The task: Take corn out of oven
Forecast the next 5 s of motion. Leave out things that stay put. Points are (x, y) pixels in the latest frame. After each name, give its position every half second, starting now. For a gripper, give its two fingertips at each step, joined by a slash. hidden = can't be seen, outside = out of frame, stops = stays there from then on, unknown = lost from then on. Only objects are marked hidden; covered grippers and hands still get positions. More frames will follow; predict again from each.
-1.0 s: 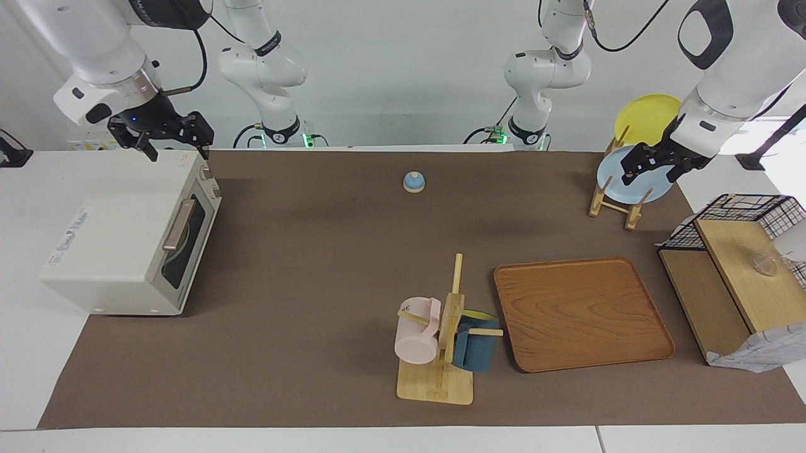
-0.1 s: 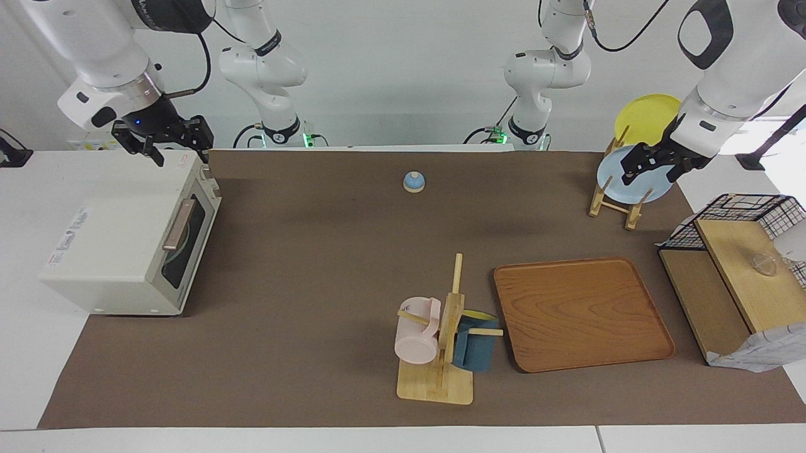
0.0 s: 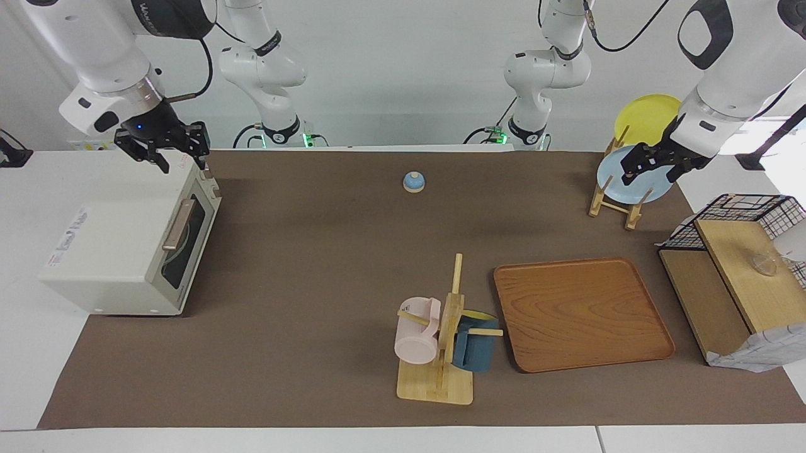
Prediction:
oven door with glass window: (186, 243) (186, 243) (187, 243) (192, 243) (212, 248) (225, 258) stops
light green plate: hidden hidden hidden (180, 243) (180, 243) (180, 243) (181, 243) (183, 245) (187, 247) (235, 246) (346, 236)
yellow corn cob: hidden hidden hidden hidden (186, 240) (186, 240) (186, 241) (186, 244) (190, 246) (232, 244) (343, 236)
robot's right gripper: (165, 168)/(202, 165) (183, 217)/(183, 217) (177, 228)/(177, 228) (191, 233)/(192, 233) (243, 260)/(244, 260) (263, 281)/(263, 281) (254, 261)/(265, 260) (211, 245)/(236, 246) (219, 254)/(234, 254) (259, 241)/(260, 240) (402, 232)/(403, 232)

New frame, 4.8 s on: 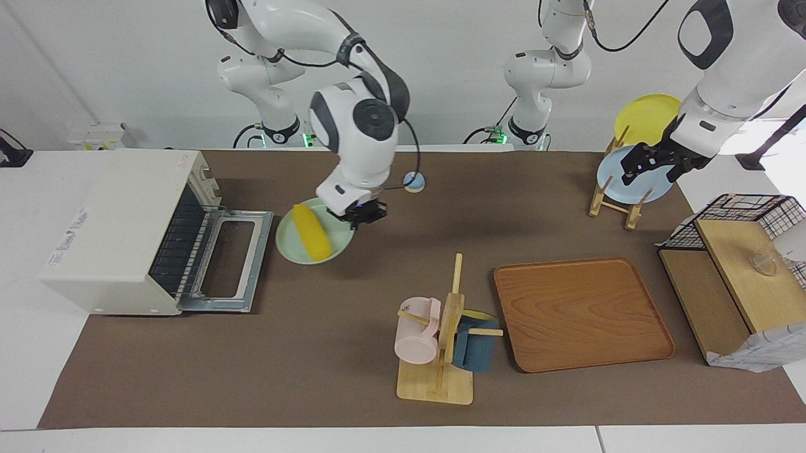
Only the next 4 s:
oven door with glass window: (228, 260) (228, 260) (228, 260) (228, 260) (228, 260) (228, 260) (226, 257) (205, 249) (188, 243)
light green plate: (314, 232) (402, 244) (407, 250) stops
yellow corn cob: (310, 232) (402, 243) (407, 250) (407, 250) (408, 252) (413, 253) (499, 260) (556, 291) (586, 316)
robot's left gripper: (629, 181)/(672, 177) (629, 181)/(672, 177) (621, 176)/(664, 173) (463, 215)/(496, 208) (402, 250)/(434, 242) (404, 259)/(422, 253) (479, 264)/(497, 255) (570, 308)/(589, 302) (579, 317)/(615, 314)
robot's right gripper: (353, 228)/(354, 229) (435, 246)/(436, 247) (423, 257)/(445, 262) (305, 256)/(317, 256) (273, 265)/(274, 265) (266, 266)/(267, 266) (262, 267)/(263, 266) (224, 240)/(226, 240) (184, 213)/(197, 211)

